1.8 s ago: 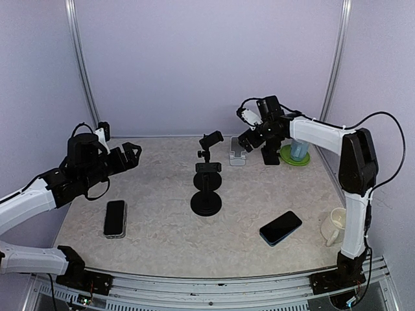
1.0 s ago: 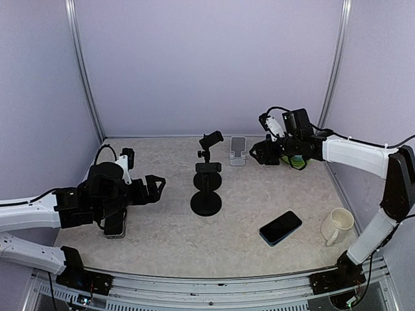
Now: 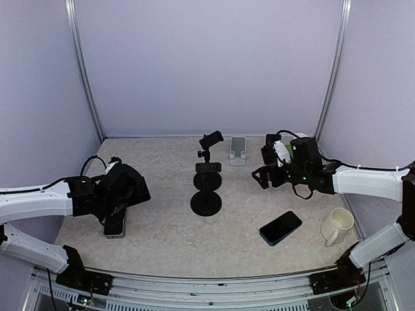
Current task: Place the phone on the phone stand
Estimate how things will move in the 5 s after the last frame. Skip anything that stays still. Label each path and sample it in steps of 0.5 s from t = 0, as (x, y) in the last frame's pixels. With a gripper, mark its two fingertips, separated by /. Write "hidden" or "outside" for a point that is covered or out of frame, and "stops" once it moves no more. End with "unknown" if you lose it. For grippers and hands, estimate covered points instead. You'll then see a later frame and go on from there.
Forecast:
black phone with silver edge: (115, 218) (115, 218) (115, 218) (115, 218) (115, 218) (115, 218) (116, 218) (121, 218) (136, 221) (157, 224) (169, 223)
left gripper: (149, 197)/(139, 193) (144, 203)/(128, 200) (138, 209)/(118, 208) (132, 214)/(107, 215) (131, 215)/(106, 215) (130, 215)/(106, 216) (129, 216)/(106, 216) (133, 215)/(111, 216) (148, 217)/(126, 219) (171, 220)/(147, 223) (184, 220)/(158, 223)
right gripper: (252, 174)/(265, 189) (252, 174)/(264, 189) (252, 175)/(264, 190) (252, 176)/(264, 191) (251, 177)/(264, 192) (251, 177)/(264, 192) (251, 177)/(264, 192) (251, 177)/(264, 192) (252, 176)/(265, 191) (258, 168)/(271, 186) (257, 164)/(272, 185)

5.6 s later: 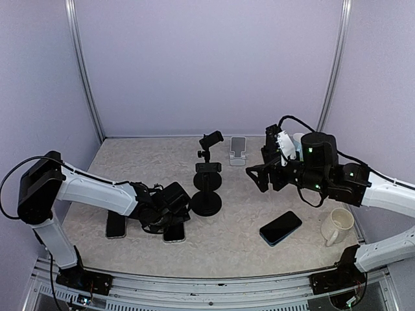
left gripper: (187, 218)/(161, 222) (167, 213)/(147, 214) (148, 207)/(131, 206) (132, 202)/(119, 200) (129, 200)/(116, 198) (128, 200)/(116, 198) (127, 200)/(115, 197) (126, 200)/(114, 196) (125, 199)/(114, 195) (121, 197)/(111, 190) (117, 197)/(108, 190)
right gripper: (246, 170)/(263, 192) (201, 206)/(223, 226) (168, 207)/(185, 225) (146, 208)/(161, 222) (156, 214)/(179, 213) (157, 214)/(182, 213) (157, 218)/(184, 216) (157, 221)/(184, 218) (158, 222)/(185, 219) (159, 222)/(185, 220) (159, 228)/(181, 222)

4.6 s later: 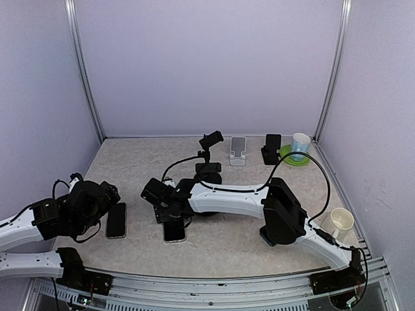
black phone with silver edge: (174, 223) (171, 228) (182, 239) (183, 240) (183, 240) (179, 238) (169, 218) (171, 188) (195, 154) (233, 132) (262, 119)
left gripper: (120, 197)/(111, 189) (116, 198)/(107, 190) (115, 200)/(107, 192) (114, 202)/(106, 193) (115, 203)/(106, 194) (115, 203)/(106, 194) (115, 203)/(106, 194) (114, 202)/(106, 193) (119, 197)/(110, 184) (127, 185)/(118, 183) (135, 181)/(126, 183)
right gripper: (160, 222)/(185, 220) (159, 229)/(180, 222) (174, 247)/(188, 233) (176, 249)/(189, 234) (175, 248)/(189, 234) (172, 246)/(185, 231) (162, 227)/(176, 211) (163, 197)/(180, 181) (183, 162)/(204, 147) (222, 136)/(242, 128) (251, 120)/(271, 117)

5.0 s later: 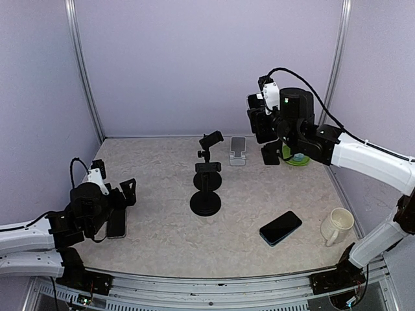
black phone with silver edge: (262, 119) (267, 122) (271, 126) (276, 129) (275, 130) (274, 130) (274, 132) (274, 132) (273, 134) stops
right gripper: (251, 120)/(271, 117) (257, 122)/(275, 121) (262, 124)/(279, 125) (268, 126)/(283, 128) (267, 127)/(283, 129) (265, 127)/(281, 129) (265, 128)/(281, 130) (265, 129)/(281, 131) (265, 131)/(281, 133) stops

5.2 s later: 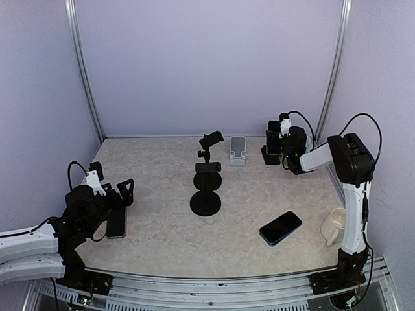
right gripper: (266, 133)/(282, 135) (266, 132)/(282, 134) (266, 133)/(282, 135) (266, 133)/(282, 135) (266, 134)/(282, 136) (266, 134)/(283, 136) (264, 134)/(284, 136) (267, 132)/(286, 135) (271, 131)/(287, 133) (278, 121)/(284, 134) (282, 134)/(286, 147)

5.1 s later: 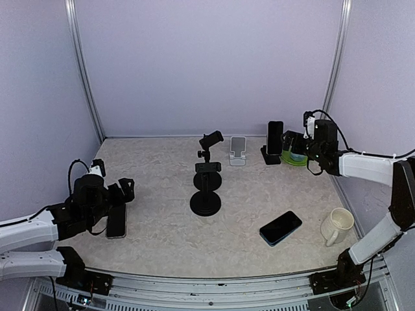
black phone in clear case: (116, 220) (116, 220) (116, 220) (119, 219) (123, 218) (133, 215) (137, 214) (137, 214) (137, 214) (138, 216) (139, 218)
left gripper: (134, 181)/(125, 179) (130, 201)/(120, 199) (128, 208)/(114, 208) (132, 212)/(113, 213) (137, 216)/(114, 218) (149, 218)/(123, 220) (148, 210)/(133, 209) (135, 194)/(126, 182) (140, 194)/(134, 182) (144, 196)/(137, 184) (146, 196)/(138, 186)
right gripper: (282, 135)/(286, 149) (264, 147)/(274, 162) (266, 149)/(276, 166) (268, 148)/(279, 167) (269, 147)/(280, 167) (269, 146)/(281, 167) (268, 145)/(279, 165) (267, 145)/(279, 166) (268, 143)/(281, 165) (268, 139)/(283, 162) (268, 132)/(286, 157)

